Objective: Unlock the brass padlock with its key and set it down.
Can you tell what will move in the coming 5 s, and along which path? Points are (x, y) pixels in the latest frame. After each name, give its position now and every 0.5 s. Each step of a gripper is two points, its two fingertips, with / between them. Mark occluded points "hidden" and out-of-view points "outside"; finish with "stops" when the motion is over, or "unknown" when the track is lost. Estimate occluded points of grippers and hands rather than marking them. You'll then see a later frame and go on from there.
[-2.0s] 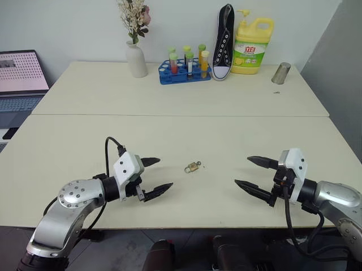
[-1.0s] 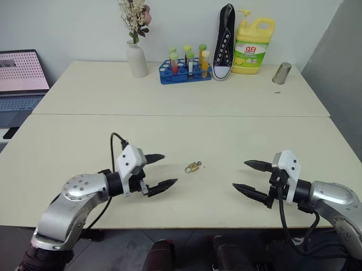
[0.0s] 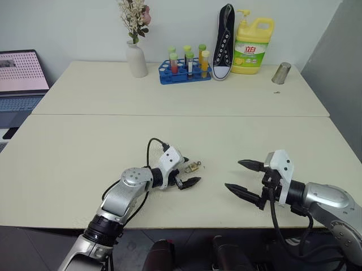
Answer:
small metal key: (199, 164) (199, 162) (201, 169) (200, 161) (203, 163) stops
left gripper: (189, 160)/(201, 178) (192, 161)/(197, 167) (193, 168)/(197, 174) (194, 156)/(194, 167) (197, 157)/(196, 167) stops
right gripper: (238, 162)/(225, 184) (238, 164)/(224, 186) (238, 163)/(223, 185) (233, 164)/(221, 188) (221, 160)/(210, 182) (209, 156)/(199, 176) (205, 163)/(203, 168) (204, 164)/(204, 166) (203, 163)/(202, 165) (202, 161)/(201, 163) (201, 160)/(200, 162)

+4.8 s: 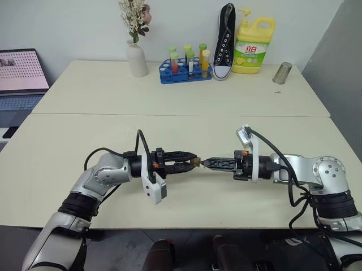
brass padlock: (193, 161) (196, 165) (200, 168) (199, 169) (197, 170) (197, 169) (200, 164) (210, 154) (211, 152) (208, 153) (206, 153)
small metal key: (203, 163) (206, 167) (210, 169) hidden hidden hidden hidden hidden hidden hidden hidden
left gripper: (197, 156)/(196, 166) (200, 160)/(197, 169) (204, 163)/(201, 173) (203, 164)/(200, 174) (202, 165)/(199, 174) (200, 165)/(197, 177) (189, 161)/(188, 187) (168, 165)/(168, 178) (180, 142)/(179, 145) (193, 143)/(192, 146) (199, 149)/(198, 153)
right gripper: (201, 161)/(201, 163) (200, 159)/(200, 161) (208, 156)/(200, 176) (206, 160)/(200, 175) (203, 164)/(200, 174) (203, 166)/(200, 172) (206, 162)/(204, 168) (216, 152)/(214, 158) (217, 151)/(214, 157) (214, 151)/(212, 158) (212, 151)/(210, 158)

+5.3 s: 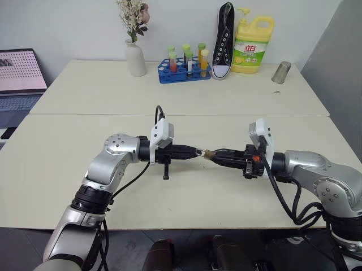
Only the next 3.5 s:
brass padlock: (206, 154) (206, 154) (207, 154) (208, 154) (205, 163) (203, 172) stops
left gripper: (199, 150)/(198, 154) (202, 149)/(200, 152) (205, 148)/(203, 151) (207, 147)/(206, 150) (192, 153)/(191, 170) (177, 160)/(176, 190) (179, 160)/(179, 190) (180, 162)/(181, 191)
right gripper: (212, 151)/(210, 159) (212, 152)/(210, 159) (212, 152)/(210, 159) (213, 153)/(210, 160) (210, 163)/(208, 169) (208, 172)/(205, 177) (214, 169)/(210, 180) (225, 165)/(217, 182)

